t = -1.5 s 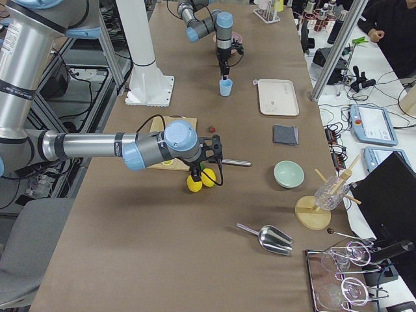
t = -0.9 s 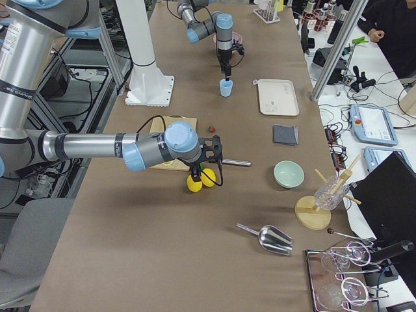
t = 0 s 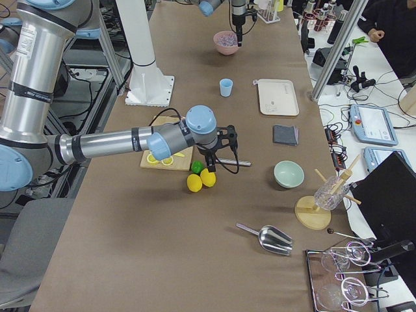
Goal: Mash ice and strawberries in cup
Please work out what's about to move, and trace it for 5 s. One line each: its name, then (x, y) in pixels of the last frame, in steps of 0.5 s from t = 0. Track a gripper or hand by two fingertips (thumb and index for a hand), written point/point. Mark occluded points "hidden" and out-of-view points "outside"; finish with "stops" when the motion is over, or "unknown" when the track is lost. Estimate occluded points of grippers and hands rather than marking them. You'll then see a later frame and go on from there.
robot's left gripper: (238, 40)/(238, 48) (242, 24)/(240, 33) (243, 13)/(240, 20) stops
robot's right gripper: (210, 147)/(213, 167) (221, 120)/(222, 138) (213, 112)/(214, 127) (209, 117)/(210, 130) (209, 123)/(211, 135) (211, 125)/(212, 135) (213, 125)/(213, 130) (219, 104)/(219, 109) (224, 82)/(225, 87) (226, 79)/(227, 83) (226, 78)/(226, 84)

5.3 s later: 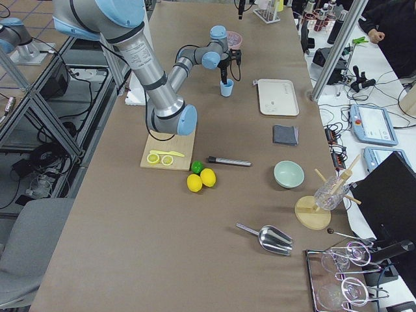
robot's left gripper: (241, 13)/(239, 21) (241, 11)/(239, 19) (241, 4)/(238, 11) outside/(236, 5) outside stops
robot's right gripper: (226, 75)/(226, 84) (232, 79)/(232, 92) (235, 104)/(238, 119) (232, 138)/(237, 155) (223, 165)/(229, 185) (223, 160)/(227, 180) (232, 148)/(235, 164) (239, 155)/(240, 166) (239, 156)/(240, 167) (240, 158)/(240, 168) (240, 162)/(241, 167)

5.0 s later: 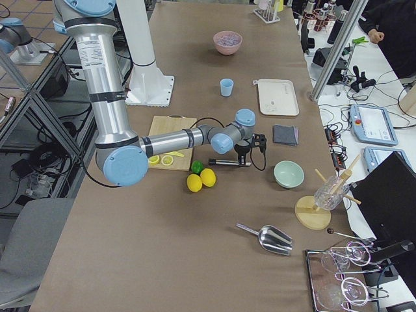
steel muddler with black tip: (229, 162) (234, 151) (237, 137) (235, 98) (234, 84) (232, 70) (233, 64) (236, 64) (239, 65) (238, 67) (236, 69)
person's hand: (382, 33)/(384, 35) (382, 33)/(384, 35) (382, 33)/(384, 35) (382, 33)/(384, 35) (382, 33)/(384, 35) (382, 33)/(384, 35) (384, 26)/(387, 28) (388, 16)/(392, 15) (393, 5)/(397, 2) (391, 3)/(396, 0) (389, 2)/(394, 0)
robot's right gripper: (240, 162)/(241, 167) (242, 158)/(243, 163) (249, 134)/(250, 139) (245, 93)/(246, 98) (239, 66)/(240, 70) (237, 56)/(238, 60) (240, 56)/(242, 60) (245, 55)/(247, 59) (245, 57)/(246, 61) (241, 59)/(243, 62) (241, 61)/(243, 64)

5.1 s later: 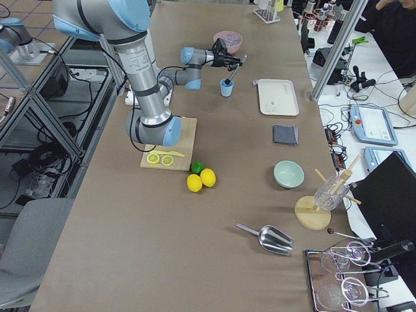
steel muddler with black tip: (236, 70) (235, 70) (235, 62) (235, 54) (235, 61) (235, 68) (235, 70) (236, 78) (238, 94) (240, 110) (234, 135)
robot's right gripper: (241, 62)/(242, 65) (239, 63)/(241, 66) (239, 61)/(241, 64) (239, 46)/(241, 49) (240, 52)/(242, 55) (241, 61)/(243, 64) (240, 64)/(241, 67) (239, 53)/(241, 57) (247, 66)/(249, 70) (253, 99)/(254, 103) (245, 133)/(245, 138)

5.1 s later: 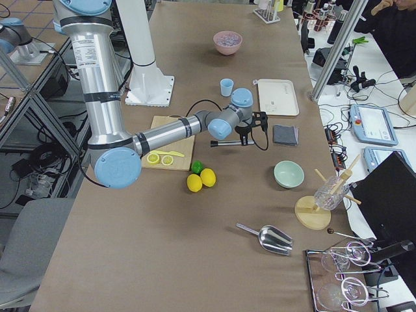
steel muddler with black tip: (232, 143) (231, 154) (231, 164) (231, 164) (231, 164) (231, 164) hidden hidden hidden hidden hidden
person's hand: (389, 5)/(392, 1) (384, 21)/(387, 21) (380, 35)/(383, 38) stops
robot's left gripper: outside outside outside outside outside outside/(239, 1) outside outside outside outside outside
robot's right gripper: (244, 142)/(244, 147) (244, 160)/(244, 164) (242, 164)/(242, 169) (242, 160)/(242, 169) (249, 152)/(249, 170) (255, 170)/(257, 190) (240, 199)/(244, 222) (232, 207)/(236, 231) (232, 204)/(237, 227) (228, 201)/(233, 224) (227, 201)/(232, 224)

